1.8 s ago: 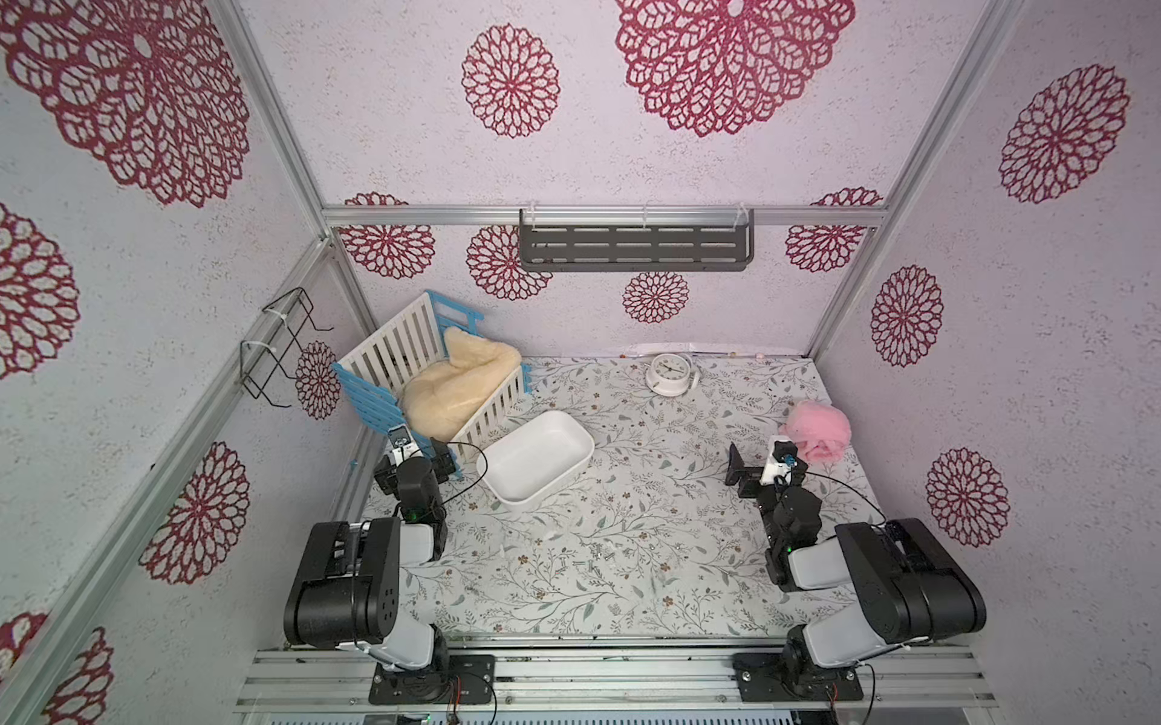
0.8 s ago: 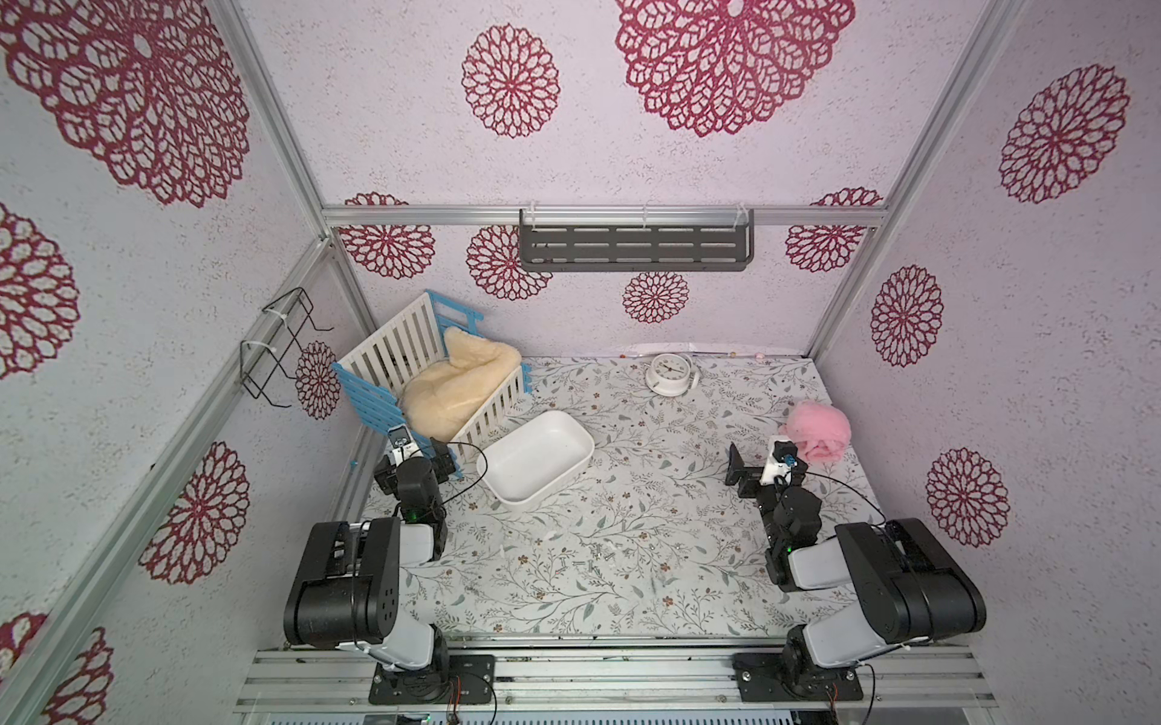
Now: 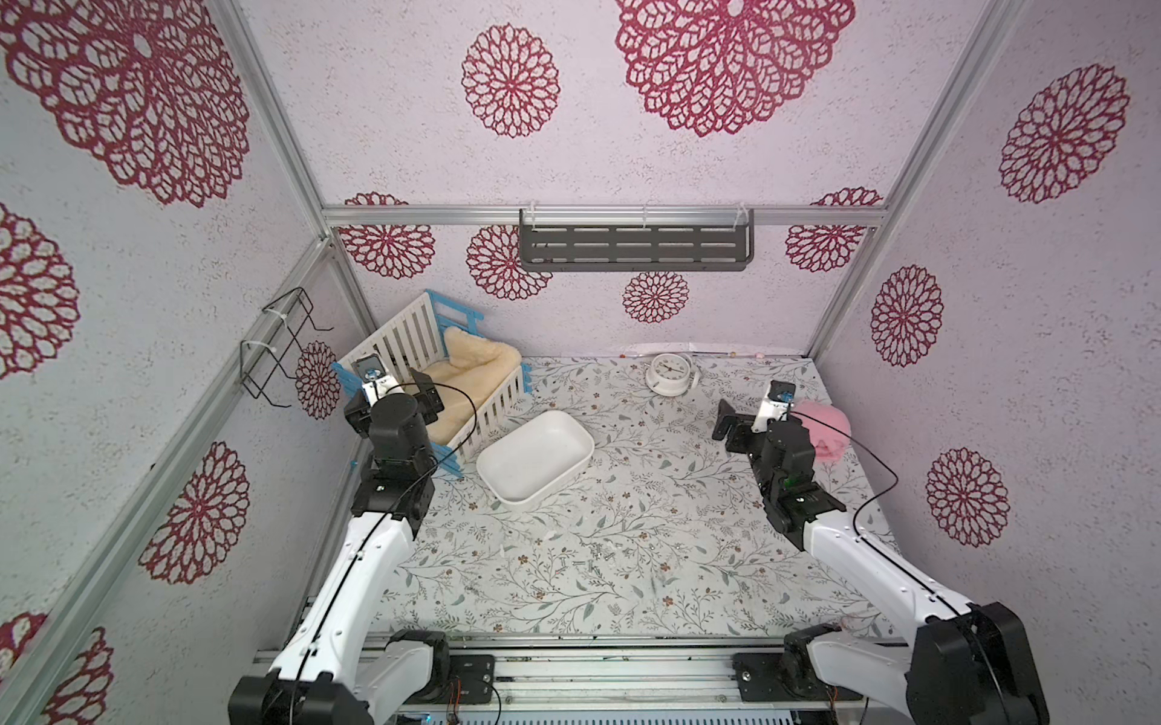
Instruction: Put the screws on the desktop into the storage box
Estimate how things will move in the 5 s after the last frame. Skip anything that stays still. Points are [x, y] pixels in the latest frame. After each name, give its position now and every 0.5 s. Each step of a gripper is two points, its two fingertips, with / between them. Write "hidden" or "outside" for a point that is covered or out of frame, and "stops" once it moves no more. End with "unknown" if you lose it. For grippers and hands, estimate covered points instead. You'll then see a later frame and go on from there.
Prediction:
white storage box: [537, 459] [537, 459] [537, 459] [537, 459] [542, 460] [570, 440] [591, 433] [599, 445] stops
robot's left gripper: [363, 393]/[412, 373] [424, 462]/[463, 444] [457, 487]/[489, 469] [471, 498]/[494, 485] [485, 494]/[490, 491] [502, 447]/[504, 446] [549, 457]/[552, 456] [535, 447]/[558, 444] [502, 460]/[526, 454] [511, 466]/[534, 461] [516, 470]/[538, 465]
robot's right gripper: [723, 402]/[770, 408] [694, 448]/[741, 455] [703, 456]/[750, 464] [691, 456]/[738, 464] [682, 452]/[729, 461] [678, 454]/[724, 462] [676, 460]/[722, 468] [666, 488]/[705, 496] [689, 535]/[713, 546] [727, 565]/[748, 581] [740, 560]/[758, 576]

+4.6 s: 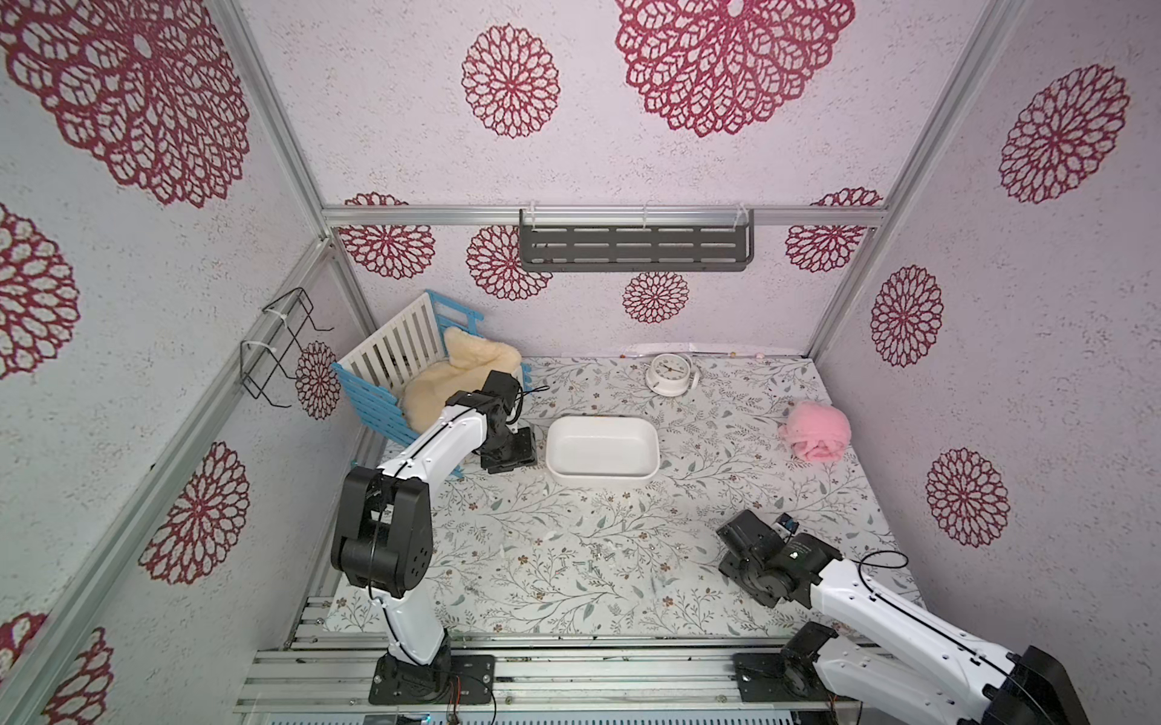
robot's right gripper: [730, 564]/[750, 581] [739, 559]/[757, 574] [732, 557]/[747, 568] [731, 555]/[744, 565] [733, 559]/[743, 567] [736, 561]/[739, 563] [710, 492]/[712, 494] [638, 434]/[640, 435] [611, 437]/[613, 438] [605, 427]/[618, 430] [679, 504]/[694, 510]

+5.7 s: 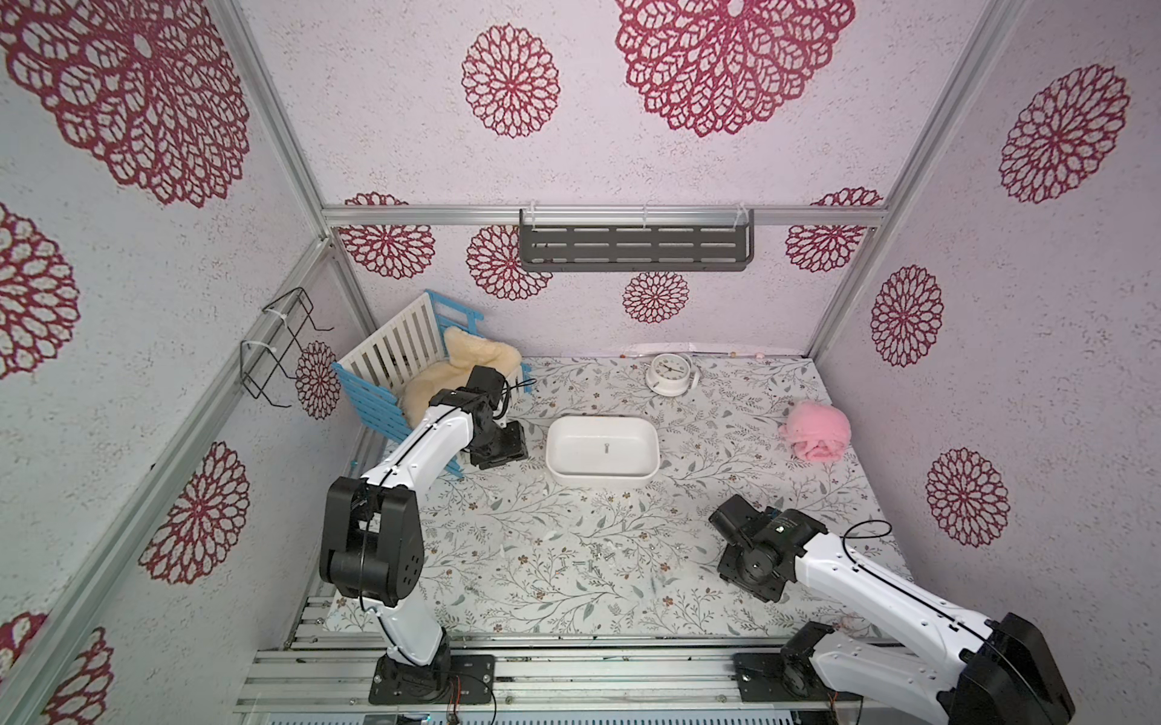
robot's left gripper: [506, 462]/[528, 456] [506, 462]/[528, 457] [506, 463]/[528, 457] [507, 463]/[529, 458] [507, 464]/[529, 458] [518, 470]/[539, 466] [542, 530]/[564, 530] [551, 553]/[572, 554] [550, 564]/[569, 566] stops
robot's right gripper: [732, 575]/[751, 585] [738, 577]/[756, 584] [733, 571]/[750, 575] [731, 577]/[748, 579] [726, 576]/[740, 577] [706, 549]/[721, 551] [697, 537]/[712, 539] stops

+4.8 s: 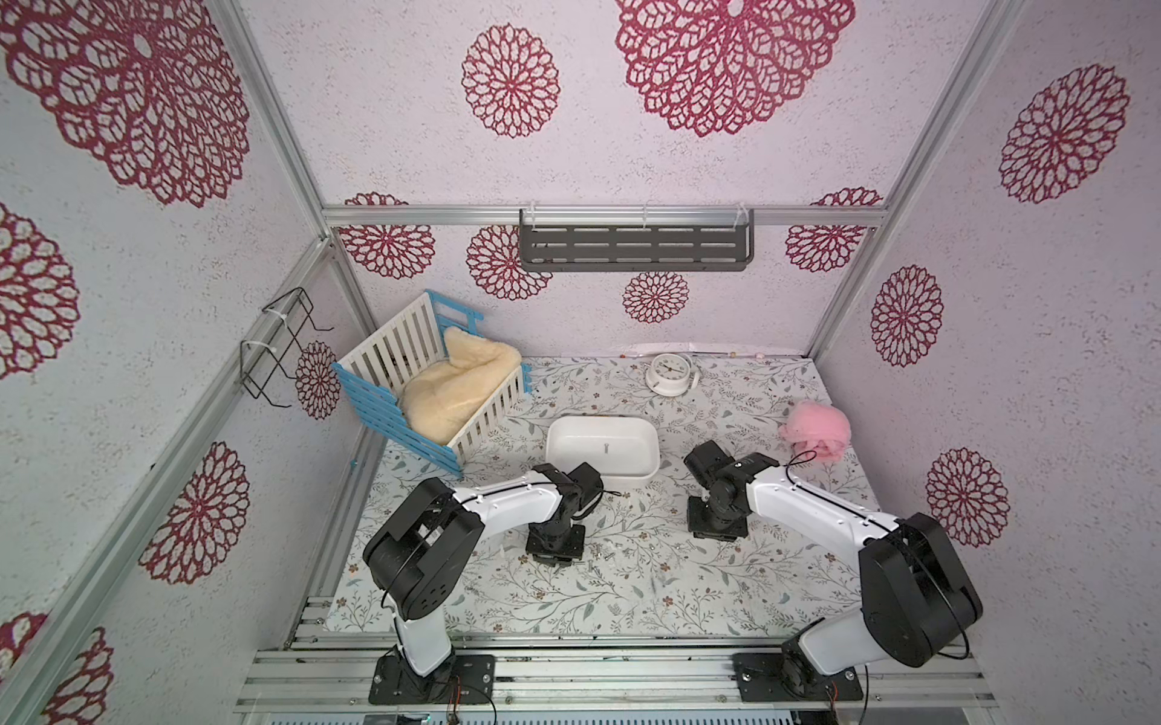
robot's left gripper: [555, 565]/[564, 566] [560, 564]/[563, 564] [561, 559]/[563, 559] [580, 507]/[582, 508] [590, 456]/[592, 456] [576, 459]/[585, 460] [570, 447]/[586, 449] [514, 459]/[535, 460] [495, 484]/[516, 482] stops
robot's right gripper: [697, 534]/[711, 535] [697, 534]/[710, 535] [696, 533]/[709, 534] [696, 531]/[709, 533] [695, 530]/[708, 532] [694, 529]/[706, 531] [687, 525]/[700, 527] [660, 536]/[672, 537] [647, 532]/[663, 533] stops

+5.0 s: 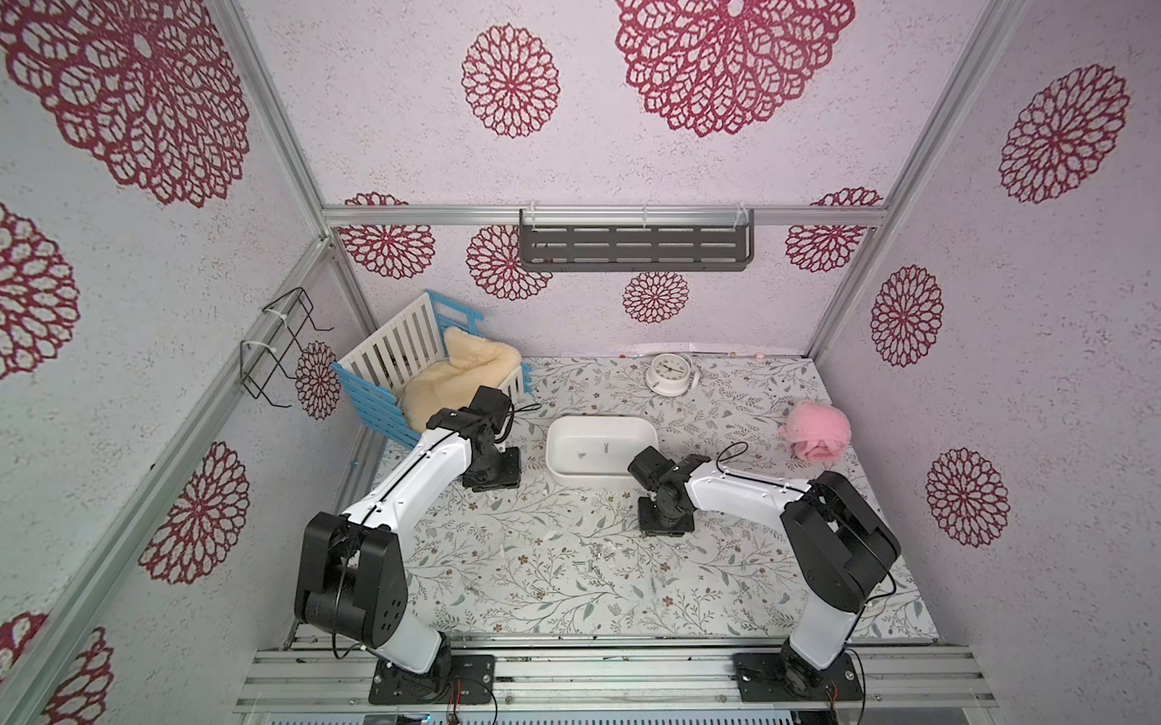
robot's left gripper: [498, 485]/[517, 483] [498, 486]/[517, 484] [499, 484]/[518, 482] [499, 487]/[517, 484] [502, 487]/[519, 484] [495, 484]/[513, 480] [495, 483]/[513, 480] [507, 492]/[525, 490] [525, 550]/[545, 548] [527, 582]/[549, 573] [531, 591]/[550, 577]
robot's right gripper: [650, 530]/[663, 530] [654, 530]/[659, 530] [654, 521]/[658, 521] [635, 467]/[639, 467] [590, 438]/[594, 438] [587, 441]/[591, 441] [580, 444]/[592, 444] [589, 423]/[605, 423] [667, 458]/[684, 461] [687, 462]/[705, 466] [692, 460]/[709, 465]

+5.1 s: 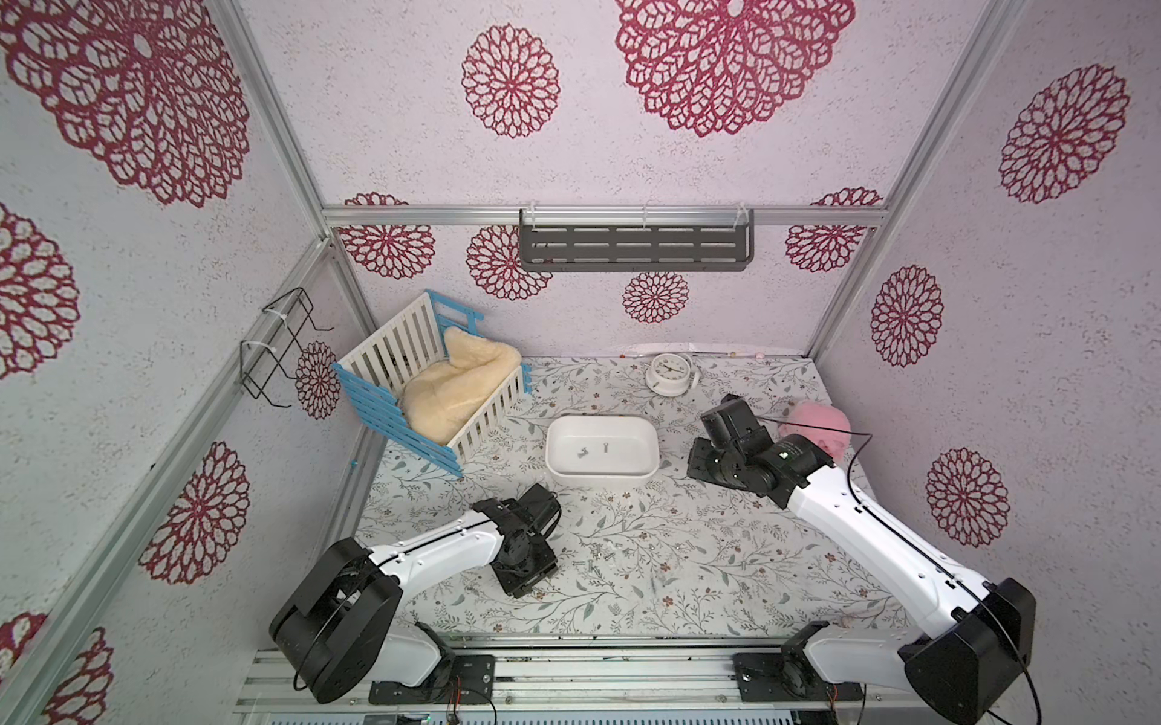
robot's left gripper: [532, 591]/[550, 578] [532, 596]/[547, 586] [535, 595]/[543, 589] [535, 595]/[541, 591] [538, 593]/[540, 592] [540, 559]/[542, 559] [545, 497]/[546, 497] [554, 446]/[555, 446] [574, 449]/[575, 449] [577, 459]/[580, 459] [569, 452]/[583, 453]
robot's right gripper: [690, 459]/[708, 464] [688, 459]/[705, 464] [685, 462]/[702, 466] [684, 463]/[701, 468] [684, 466]/[700, 470] [684, 469]/[699, 473] [681, 485]/[695, 489] [674, 494]/[688, 498] [677, 498]/[691, 502] stops

